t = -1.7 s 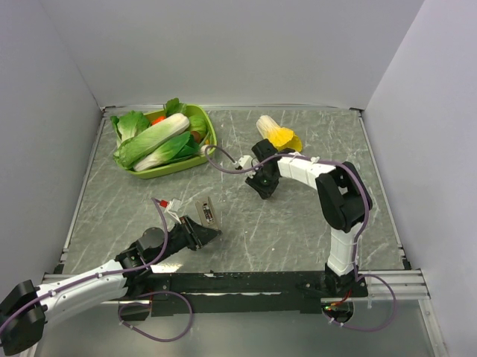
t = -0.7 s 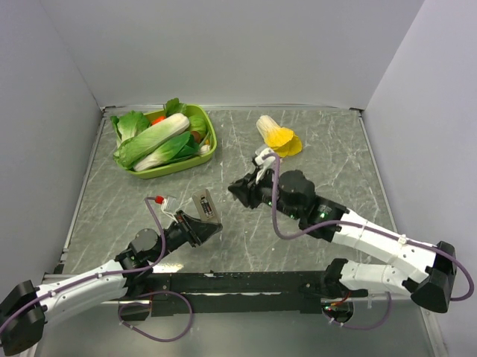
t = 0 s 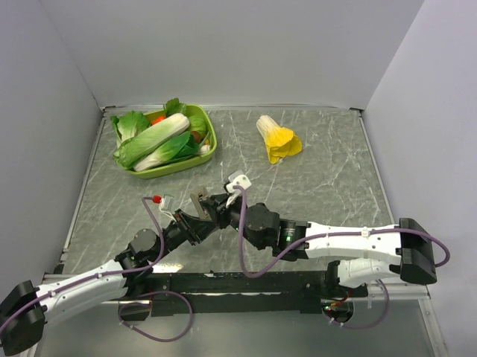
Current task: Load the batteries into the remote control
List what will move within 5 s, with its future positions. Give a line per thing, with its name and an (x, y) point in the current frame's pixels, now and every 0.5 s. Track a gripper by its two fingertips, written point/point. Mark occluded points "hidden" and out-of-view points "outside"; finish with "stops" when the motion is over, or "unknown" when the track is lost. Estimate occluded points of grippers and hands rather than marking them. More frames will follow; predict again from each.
robot's right gripper: (204, 200)/(210, 196) (200, 197)/(207, 193) (198, 199)/(205, 195) (198, 199)/(204, 195) (196, 202)/(203, 197) (197, 201)/(203, 197) (196, 201)/(203, 197) (196, 201)/(203, 197) (196, 200)/(202, 197) (195, 199)/(202, 195) (191, 200)/(203, 193)

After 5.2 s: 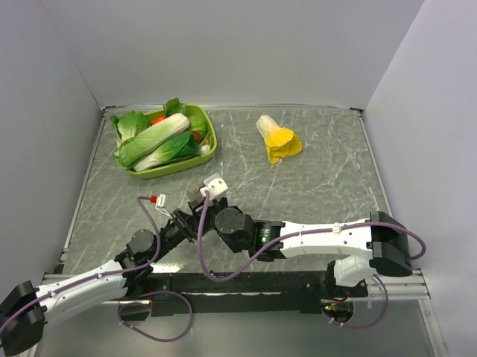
beige remote control: (199, 205) (199, 205) (200, 206) (208, 209) (210, 211) (211, 214) (212, 215) (217, 216) (220, 216) stops
robot's left gripper: (217, 217)/(218, 217) (218, 216)/(219, 217) (218, 217)/(219, 217) (221, 220)/(221, 221) (223, 225)/(224, 227) (224, 228)/(225, 229) (224, 228)/(224, 231) (226, 230)/(227, 231) (229, 230)/(231, 232) stops
robot's right gripper: (189, 201)/(203, 193) (184, 203)/(203, 189) (183, 203)/(205, 184) (204, 185)/(223, 166) (201, 204)/(211, 191) (202, 202)/(204, 198) (202, 204)/(204, 198) (214, 201)/(225, 185) (222, 199)/(238, 187) (218, 204)/(225, 196) (218, 204)/(221, 201)

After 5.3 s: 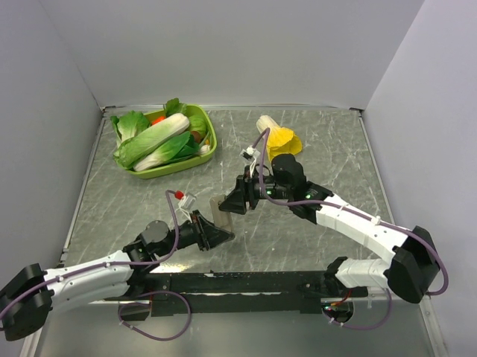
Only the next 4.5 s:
beige remote control: (222, 216) (230, 214) (237, 215) (240, 216) (245, 215) (247, 216) stops
robot's left gripper: (231, 231)/(233, 233) (233, 226)/(237, 227) (237, 231)/(240, 234) (236, 229)/(240, 232) (214, 218)/(233, 223) (189, 209)/(207, 207) (172, 211)/(191, 206) (166, 209)/(187, 203) (135, 199)/(157, 189) (123, 203)/(144, 192)
robot's right gripper: (219, 206)/(225, 199) (229, 199)/(245, 186) (230, 205)/(246, 194) (233, 211)/(240, 205) (249, 206)/(259, 199) (234, 212)/(244, 204) (238, 232)/(258, 218) (273, 201)/(297, 202) (326, 191)/(351, 199) (335, 195)/(360, 203)

